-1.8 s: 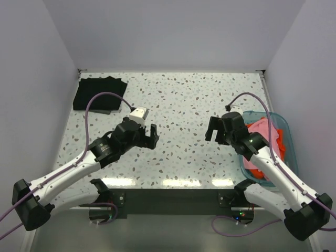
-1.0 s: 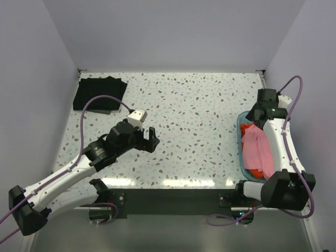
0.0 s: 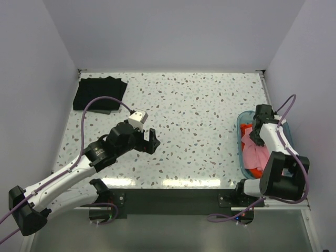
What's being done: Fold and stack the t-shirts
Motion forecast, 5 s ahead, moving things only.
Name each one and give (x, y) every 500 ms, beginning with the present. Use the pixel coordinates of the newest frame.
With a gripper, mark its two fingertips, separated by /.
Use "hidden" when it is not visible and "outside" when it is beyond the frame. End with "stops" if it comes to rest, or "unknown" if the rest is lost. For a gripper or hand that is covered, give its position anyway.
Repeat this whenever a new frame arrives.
pink t-shirt: (261, 147) (259, 115) (234, 86) (186, 98) (175, 134) (175, 134) (175, 134) stops
robot's left gripper: (143, 136)/(159, 142) (143, 136)/(159, 142) (141, 135)/(158, 141) (141, 132)/(158, 133) (135, 144)/(151, 141) (131, 151)/(142, 148) (128, 153)/(137, 147) (118, 152)/(129, 144) (123, 152)/(135, 144) (132, 152)/(143, 147) (139, 148)/(147, 144)
robot's right gripper: (257, 143)/(258, 143) (275, 105)/(275, 105) (255, 40)/(255, 40) (208, 35)/(209, 36) (200, 103)/(212, 109) (167, 128)/(176, 127) (145, 121)/(153, 118) (135, 133)/(143, 129) (145, 128)/(145, 128) (169, 99)/(169, 99) (199, 93)/(199, 93)

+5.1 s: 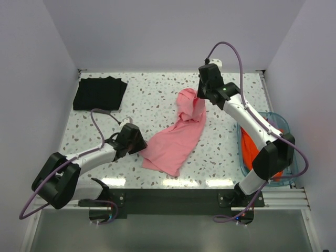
pink t-shirt: (178, 134) (178, 134) (178, 134) (178, 134) (178, 134) (177, 133) (175, 113) (185, 97) (187, 118) (160, 148) (158, 151)
robot's left gripper: (139, 148)/(146, 145) (137, 152)/(145, 149) (141, 148)/(144, 147) (139, 149)/(144, 148) (138, 151)/(144, 150) (141, 150)/(141, 150) (117, 98)/(117, 98) (100, 85)/(100, 85) (92, 76)/(92, 76) (114, 98)/(114, 98) (112, 102)/(112, 102)
robot's right gripper: (202, 92)/(202, 92) (203, 93)/(203, 93) (205, 93)/(205, 93) (207, 93)/(207, 93) (207, 95)/(207, 95) (210, 93)/(210, 93) (227, 58)/(227, 58) (247, 46)/(247, 46) (277, 22)/(277, 22) (206, 75)/(206, 75) (202, 135)/(211, 136)

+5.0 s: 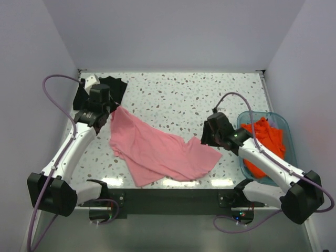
pink t-shirt: (158, 151) (158, 151) (158, 146) (177, 121) (177, 120) (177, 120) (177, 120) (177, 118) (180, 120) stops
robot's left gripper: (112, 102)/(112, 102) (114, 104)/(114, 104) (114, 106)/(114, 106) (115, 115)/(115, 115) (116, 119)/(116, 119) (116, 119)/(116, 119) (115, 119)/(115, 119) (110, 116)/(110, 116) (115, 118)/(115, 118) stops
robot's right gripper: (202, 140)/(211, 141) (199, 161)/(210, 163) (205, 131)/(205, 131) (196, 95)/(208, 98) (198, 143)/(210, 145) (197, 153)/(206, 155) (204, 147)/(204, 147) (219, 118)/(219, 118) (207, 118)/(219, 121) (212, 138)/(223, 141) (211, 137)/(222, 141)

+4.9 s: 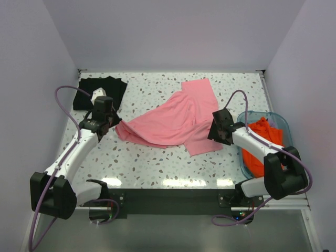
pink t-shirt: (180, 120) (180, 120) (180, 120) (179, 120) (179, 119) (178, 119) (179, 115) (181, 109) (182, 119) (172, 92) (169, 75)
robot's left gripper: (117, 118)/(117, 118) (117, 119)/(117, 119) (116, 118)/(116, 118) (117, 119)/(117, 119) (117, 119)/(117, 119) (117, 119)/(117, 119) (114, 118)/(114, 118) (102, 103)/(102, 103) (103, 81)/(103, 81) (130, 47)/(130, 47) (112, 33)/(112, 33)
robot's right gripper: (211, 138)/(222, 141) (212, 140)/(223, 143) (214, 144)/(224, 147) (217, 146)/(223, 148) (219, 147)/(220, 147) (221, 134)/(221, 134) (235, 102)/(235, 102) (266, 74)/(266, 74) (255, 50)/(255, 50) (204, 41)/(204, 41) (233, 37)/(233, 37)

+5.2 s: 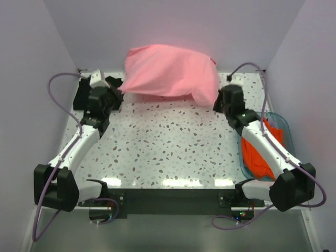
pink t-shirt: (171, 74) (171, 113) (171, 116) (171, 120) stops
robot's left gripper: (120, 90)/(120, 90) (115, 147)/(115, 147) (111, 152)/(111, 152) (109, 153)/(110, 151) (109, 149)/(113, 145) (110, 158)/(116, 152) (112, 166)/(117, 159) (111, 166)/(116, 160) (114, 163)/(115, 162) (109, 157)/(109, 157) (106, 156)/(106, 156)
robot's right gripper: (216, 101)/(216, 101) (220, 150)/(220, 150) (223, 156)/(223, 156) (228, 157)/(228, 157) (228, 157)/(228, 157) (226, 155)/(226, 155) (224, 153)/(224, 153) (224, 154)/(224, 154) (224, 153)/(224, 153) (223, 154)/(223, 154) (221, 161)/(221, 161)

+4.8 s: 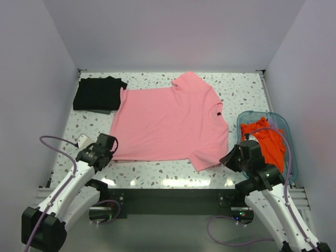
pink t-shirt: (171, 123) (172, 119) (171, 112) stops
robot's left gripper: (106, 157)/(106, 157) (111, 137)/(111, 137) (111, 121)/(111, 121) (111, 118)/(111, 118) (112, 116)/(112, 116) (114, 115)/(115, 114) (106, 118)/(112, 111) (109, 132)/(114, 127) (110, 136)/(114, 132) stops
robot's right gripper: (221, 160)/(221, 160) (220, 139)/(220, 139) (211, 110)/(211, 110) (216, 107)/(216, 107) (223, 106)/(223, 106) (221, 107)/(221, 107) (210, 108)/(219, 112) (200, 119)/(207, 122) (201, 119)/(202, 119) (199, 110)/(199, 110) (201, 119)/(205, 121)

